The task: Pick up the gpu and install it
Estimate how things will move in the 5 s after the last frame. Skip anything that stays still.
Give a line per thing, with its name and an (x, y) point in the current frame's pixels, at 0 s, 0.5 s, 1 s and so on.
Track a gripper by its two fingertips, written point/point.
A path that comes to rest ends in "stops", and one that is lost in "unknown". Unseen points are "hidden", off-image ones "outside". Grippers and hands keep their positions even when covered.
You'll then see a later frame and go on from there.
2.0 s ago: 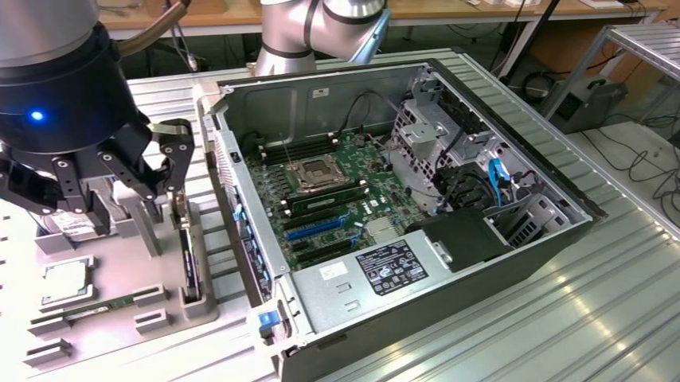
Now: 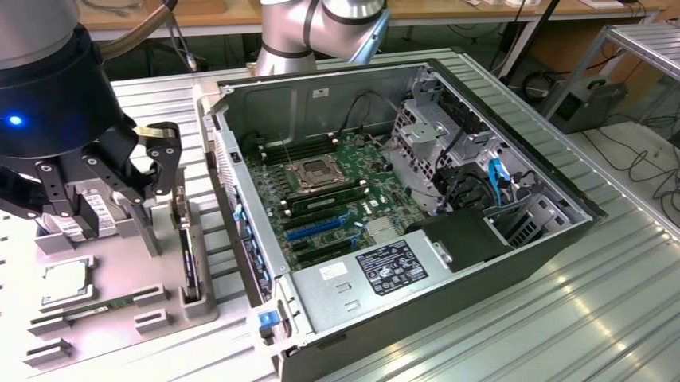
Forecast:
gripper: (145, 220)/(97, 230) (143, 221)/(94, 230) (140, 222)/(91, 231) (137, 222)/(88, 232) (134, 223)/(85, 233) (132, 224)/(83, 234) (129, 225)/(79, 235) (125, 226)/(75, 236) (122, 227)/(72, 237) (119, 228)/(69, 238) (117, 228)/(67, 239)

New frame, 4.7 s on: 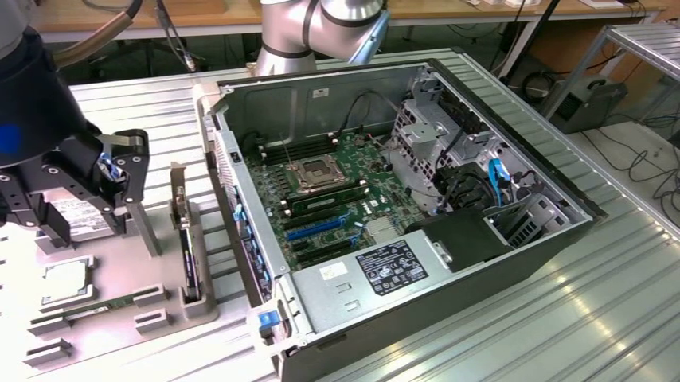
gripper: (118, 228)/(68, 238) (116, 229)/(66, 239) (114, 229)/(64, 240) (112, 230)/(61, 240) (110, 231)/(59, 241) (107, 231)/(56, 242) (101, 233)/(49, 244) (97, 234)/(45, 245) (94, 235)/(41, 246) (91, 236)/(38, 247) (88, 237)/(35, 248)

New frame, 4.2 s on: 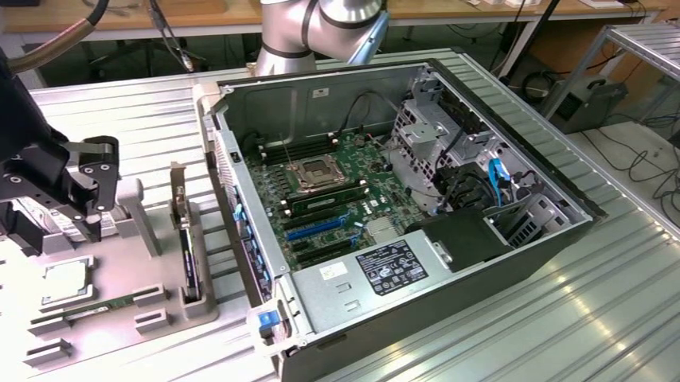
gripper: (92, 236)/(40, 247) (89, 237)/(37, 248) (87, 238)/(34, 249) (85, 238)/(32, 249) (85, 240)/(32, 251) (87, 240)/(34, 251) (90, 240)/(39, 251) (95, 239)/(45, 250) (100, 238)/(50, 249) (103, 237)/(54, 248) (112, 238)/(66, 248)

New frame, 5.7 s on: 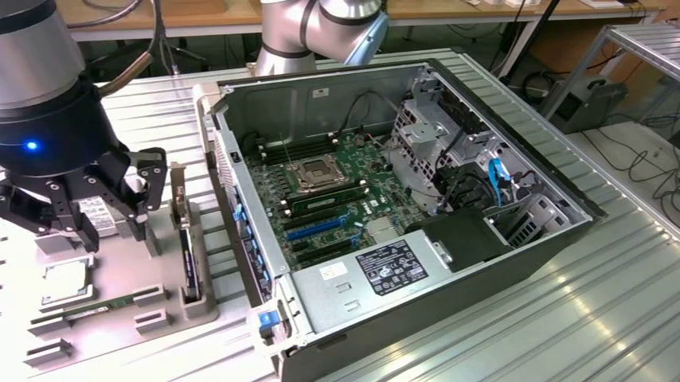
gripper: (140, 235)/(98, 245) (145, 235)/(104, 245) (148, 236)/(107, 245) (150, 236)/(109, 246) (151, 237)/(110, 246) (153, 237)/(112, 247) (155, 238)/(114, 247) (156, 238)/(116, 248) (158, 239)/(118, 248) stops

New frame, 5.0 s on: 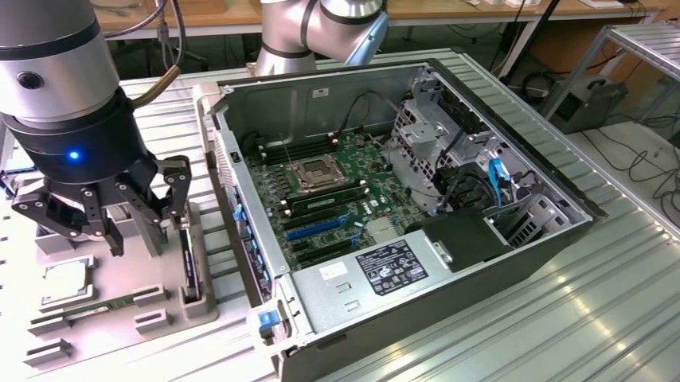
gripper: (161, 239)/(122, 249) (163, 240)/(124, 249) (164, 240)/(125, 250) (166, 241)/(127, 250) (169, 241)/(130, 250) (171, 241)/(132, 250) (172, 242)/(134, 251) (174, 242)/(136, 251) (175, 242)/(137, 251) stops

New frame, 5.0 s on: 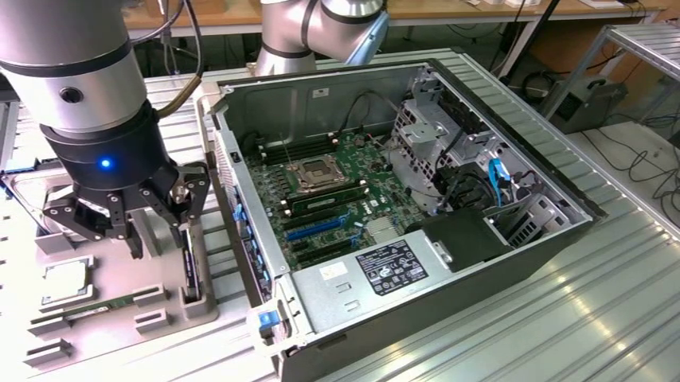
gripper: (179, 242)/(141, 252) (180, 242)/(143, 251) (182, 242)/(145, 251) (183, 242)/(146, 251) (184, 242)/(147, 251) (186, 242)/(149, 251) (187, 242)/(150, 251) (188, 242)/(152, 251) stops

